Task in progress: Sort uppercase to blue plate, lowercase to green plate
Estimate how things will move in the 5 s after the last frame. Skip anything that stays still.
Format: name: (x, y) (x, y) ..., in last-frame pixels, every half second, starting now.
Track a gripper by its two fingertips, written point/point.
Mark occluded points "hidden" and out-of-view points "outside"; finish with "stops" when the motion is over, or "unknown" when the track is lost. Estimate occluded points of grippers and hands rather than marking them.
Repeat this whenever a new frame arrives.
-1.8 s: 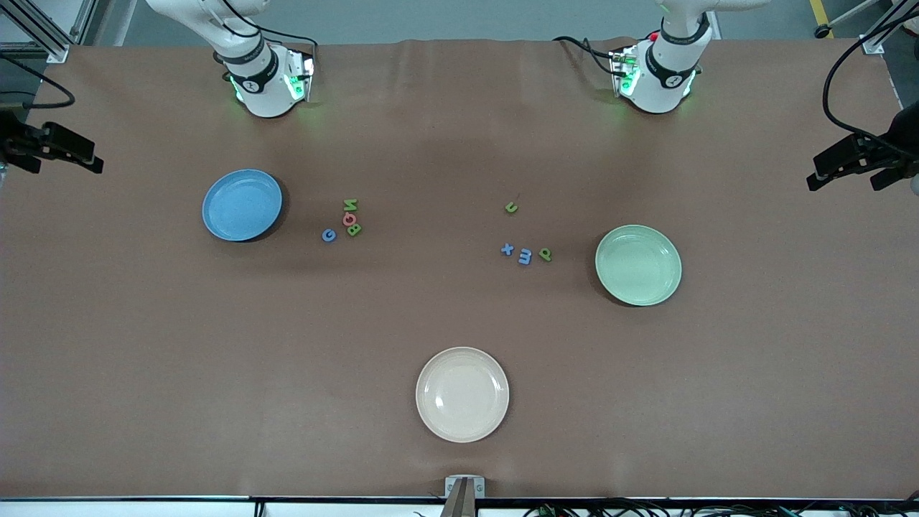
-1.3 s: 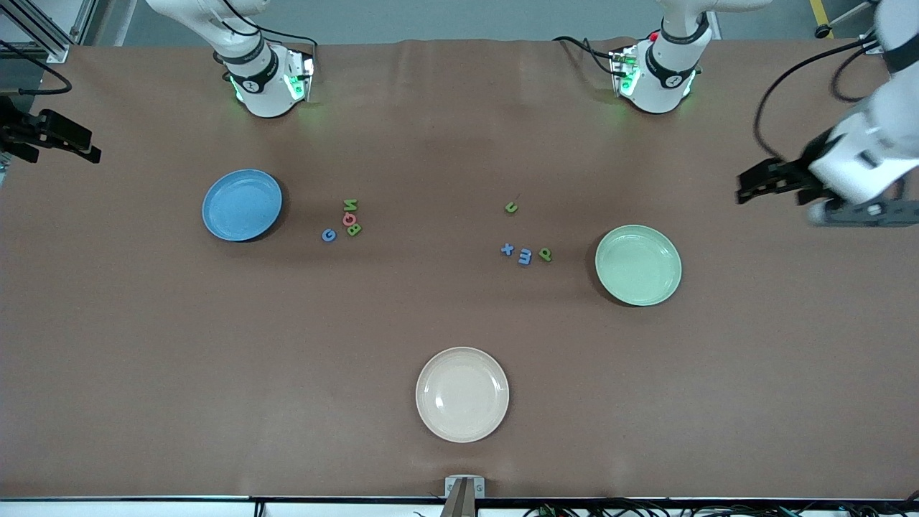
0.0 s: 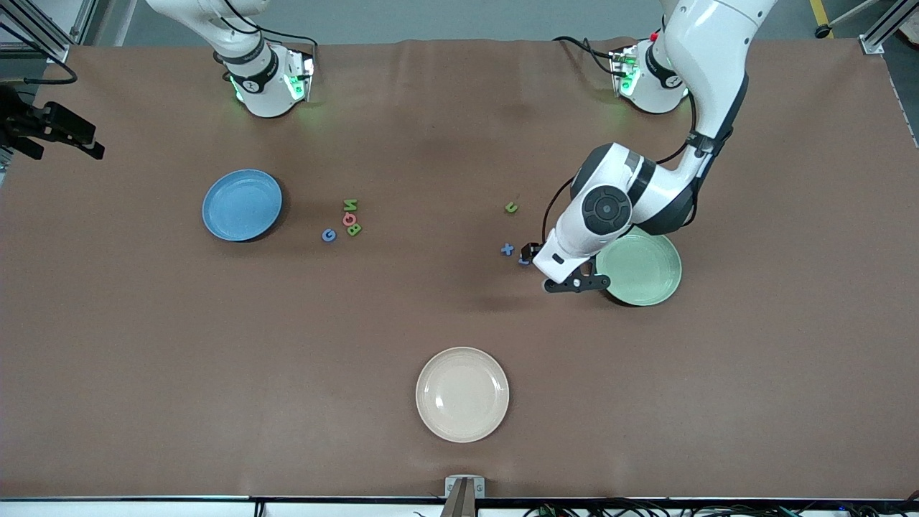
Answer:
robot's left gripper: (533, 258)/(571, 255) (533, 258)/(569, 256) (530, 251)/(560, 252) (534, 252)/(557, 253) (539, 254)/(553, 254) (542, 255)/(553, 255) (574, 254)/(586, 254) (619, 245)/(631, 246) (623, 239)/(635, 240) (622, 237)/(636, 238) (611, 246)/(648, 250)
robot's right gripper: (46, 153)/(103, 153) (44, 150)/(101, 150) (72, 193)/(123, 194) (123, 234)/(170, 240) (221, 250)/(260, 256) (284, 243)/(318, 252) (301, 239)/(332, 247) (312, 238)/(338, 245) (314, 235)/(339, 243) (320, 233)/(341, 240) (318, 232)/(330, 236)

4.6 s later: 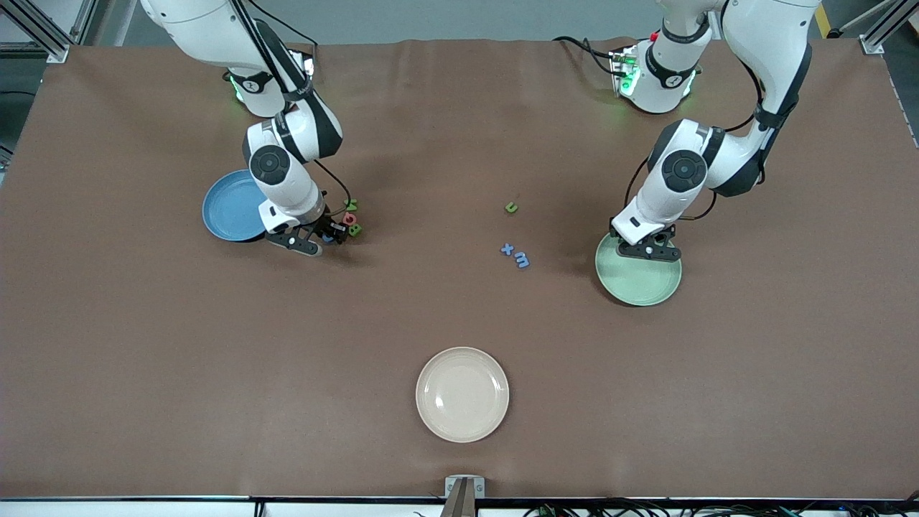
blue letter G: (327, 237) hidden hidden (211, 215) (224, 221) stops
robot's left gripper: (618, 237)/(639, 239) (606, 251)/(644, 253) (563, 265)/(598, 256) (523, 277)/(555, 263) (505, 272)/(536, 258) (509, 263)/(535, 250) (511, 261)/(524, 255) (514, 260)/(523, 256) (543, 258)/(554, 255) (604, 248)/(614, 246) (636, 248)/(647, 248)
robot's right gripper: (322, 233)/(340, 239) (304, 233)/(316, 236) (225, 226)/(238, 228) (201, 215)/(213, 215) (203, 213)/(217, 213) (197, 211)/(229, 212) (262, 206)/(297, 213) (313, 202)/(349, 204) (331, 197)/(364, 197) (334, 206)/(364, 206) (341, 208)/(361, 208)

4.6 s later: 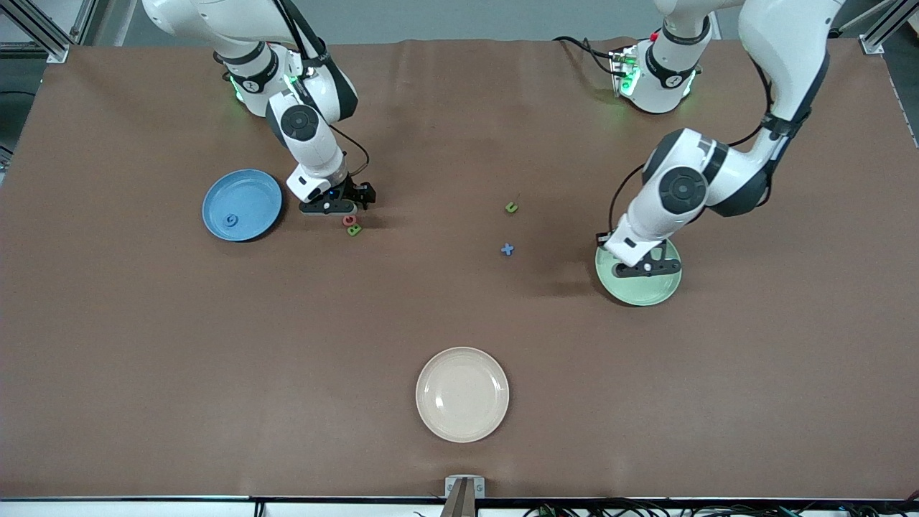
robot's left gripper: (609, 247)/(620, 246) (638, 249)/(648, 248) (647, 251)/(657, 250) (638, 252)/(662, 251) (608, 251)/(637, 251) (544, 246)/(583, 242) (507, 251)/(543, 241) (494, 250)/(526, 240) (495, 251)/(522, 242) (494, 250)/(519, 242) (495, 252)/(515, 246)
robot's right gripper: (334, 207)/(365, 206) (342, 209)/(360, 209) (336, 212)/(351, 212) (258, 214)/(273, 212) (223, 215)/(238, 212) (236, 220)/(250, 217) (238, 215)/(267, 211) (257, 198)/(294, 198) (325, 199)/(360, 207) (332, 211)/(367, 214) (327, 220)/(361, 218)

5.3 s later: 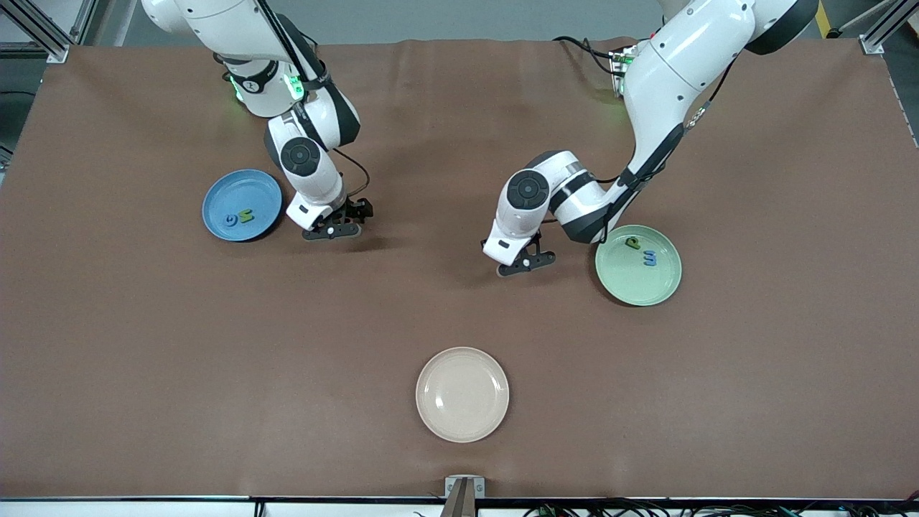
robot's left gripper: (499, 252)/(511, 248) (513, 264)/(525, 260) (562, 265)/(575, 263) (606, 263)/(619, 261) (608, 258)/(621, 257) (603, 256)/(625, 253) (591, 246)/(629, 243) (528, 222)/(566, 221) (496, 208)/(531, 207) (492, 209)/(526, 207) (496, 208)/(520, 207)
robot's right gripper: (329, 223)/(361, 219) (334, 224)/(358, 220) (338, 224)/(353, 221) (314, 219)/(327, 217) (269, 214)/(282, 210) (243, 202)/(256, 198) (228, 195)/(253, 191) (259, 201)/(295, 198) (306, 212)/(342, 218) (322, 214)/(353, 230) (333, 220)/(360, 237)

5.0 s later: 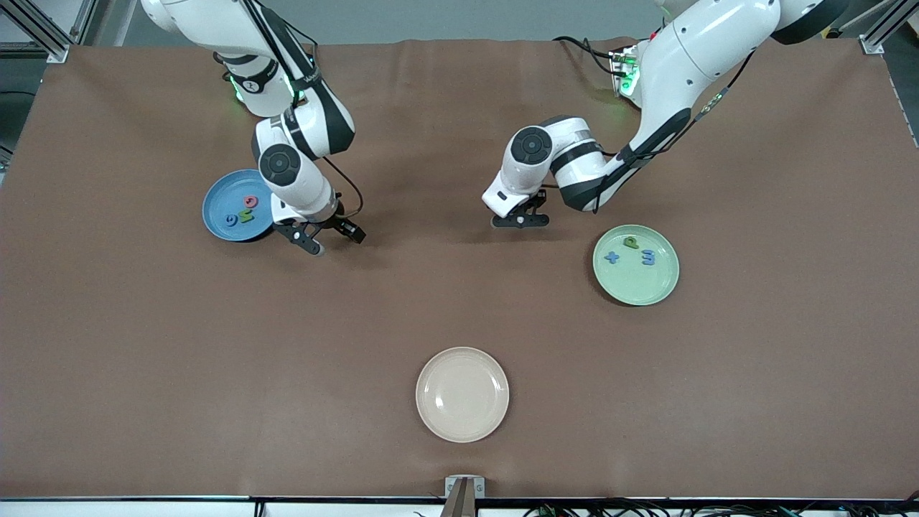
green letter B: hidden hidden (352, 231) (350, 230) hidden hidden hidden hidden hidden hidden (264, 218)
robot's left gripper: (496, 208)/(520, 207) (498, 209)/(514, 209) (500, 211)/(512, 210) (526, 238)/(539, 237) (593, 265)/(606, 264) (626, 272)/(639, 271) (625, 270)/(638, 270) (621, 275)/(654, 274) (635, 286)/(674, 282) (648, 290)/(686, 283) (661, 274)/(698, 274)
robot's right gripper: (331, 220)/(358, 237) (337, 223)/(362, 238) (344, 225)/(363, 236) (350, 229)/(358, 234) (316, 221)/(325, 226) (268, 206)/(278, 209) (240, 208)/(250, 210) (245, 212)/(254, 215) (250, 212)/(260, 214) (241, 201)/(268, 208) (201, 191)/(241, 195)

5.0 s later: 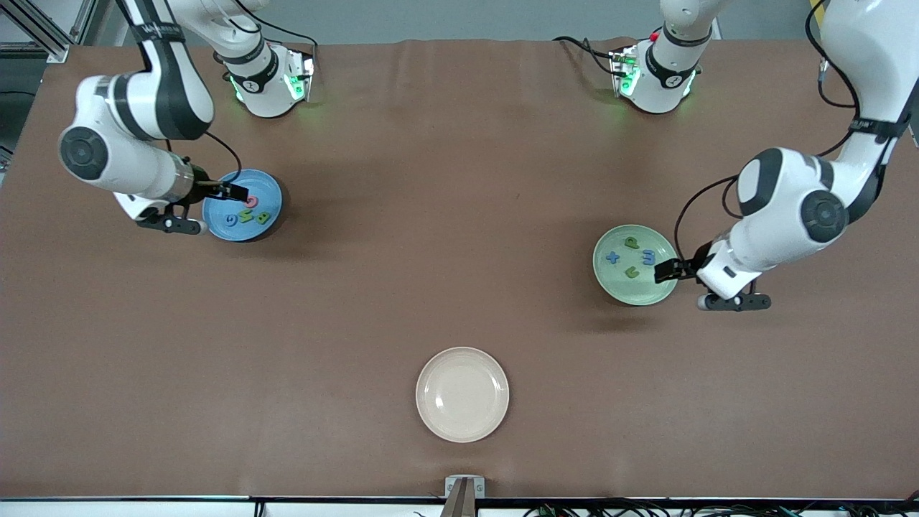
robot's left gripper: (657, 277)/(694, 276) (720, 243)/(761, 243) (784, 232)/(833, 229) (811, 226)/(863, 221) (821, 226)/(873, 220) (831, 224)/(885, 217) (823, 227)/(876, 221) (822, 227)/(875, 222) (826, 227)/(879, 221) (825, 226)/(880, 220) (836, 211)/(895, 207)
robot's right gripper: (207, 191)/(245, 196) (139, 194)/(186, 193) (75, 196)/(128, 195) (52, 192)/(109, 191) (34, 186)/(94, 186) (43, 181)/(101, 180) (51, 173)/(108, 171) (52, 155)/(108, 152) (44, 154)/(101, 152) stops

